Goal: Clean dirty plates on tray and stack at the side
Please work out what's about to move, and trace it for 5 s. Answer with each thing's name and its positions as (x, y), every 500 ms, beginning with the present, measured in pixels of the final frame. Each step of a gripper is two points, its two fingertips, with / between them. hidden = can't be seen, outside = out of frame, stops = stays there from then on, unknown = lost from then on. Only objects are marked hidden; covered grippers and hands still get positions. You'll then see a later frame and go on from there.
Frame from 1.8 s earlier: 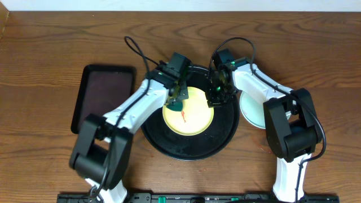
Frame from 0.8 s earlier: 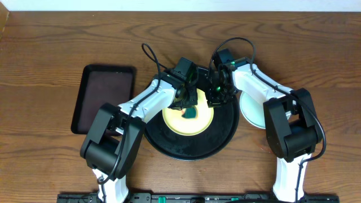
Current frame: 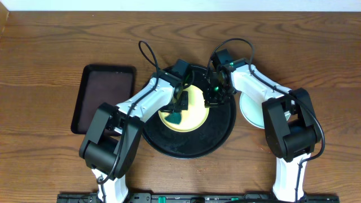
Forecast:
yellow plate: (184, 108) (184, 108) (190, 104) (196, 101) (202, 95) (211, 81) (217, 79) (222, 83) (243, 91) (265, 101) (266, 104)
green sponge: (174, 114) (184, 107) (169, 100) (154, 92) (142, 87) (144, 88) (146, 89) (146, 90) (146, 90) (146, 90) (138, 93)
robot's left gripper: (184, 108)/(186, 108) (194, 96)/(195, 96) (171, 95)/(173, 95) (162, 79)/(163, 79) (146, 76)/(148, 75) (149, 77)/(151, 76) (150, 77)/(152, 77) (150, 79)/(152, 78) (150, 79)/(152, 78) (150, 79)/(152, 78) (148, 82)/(150, 82)
robot's right gripper: (207, 106)/(207, 106) (207, 106)/(207, 106) (207, 106)/(207, 106) (207, 106)/(207, 106) (225, 87)/(225, 87) (229, 80)/(229, 80) (231, 75)/(231, 75) (242, 81)/(242, 81) (268, 90)/(268, 90) (297, 104)/(297, 104) (285, 106)/(299, 111)

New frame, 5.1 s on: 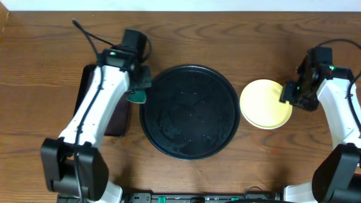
green sponge: (136, 94) (103, 94) (111, 103) (111, 101) stops
robot's left gripper: (143, 82)/(145, 82) (106, 83)/(108, 82) (104, 98)/(122, 95) (93, 83)/(114, 79) (93, 83)/(115, 79) (93, 83)/(115, 79) (93, 83)/(115, 79) (93, 83)/(115, 79) (93, 83)/(115, 79) (91, 82)/(113, 78) (74, 87)/(101, 81)
robot's right gripper: (282, 99)/(297, 104) (242, 87)/(266, 89) (240, 90)/(264, 91) (249, 78)/(280, 80) (275, 86)/(313, 86) (289, 77)/(331, 77) (272, 103)/(307, 101) (262, 115)/(294, 113) (260, 117)/(290, 114) stops

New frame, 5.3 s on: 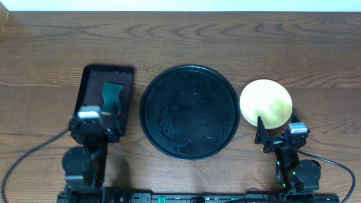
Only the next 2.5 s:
robot's left gripper: (93, 103)/(120, 103) (109, 117)/(133, 120) stops

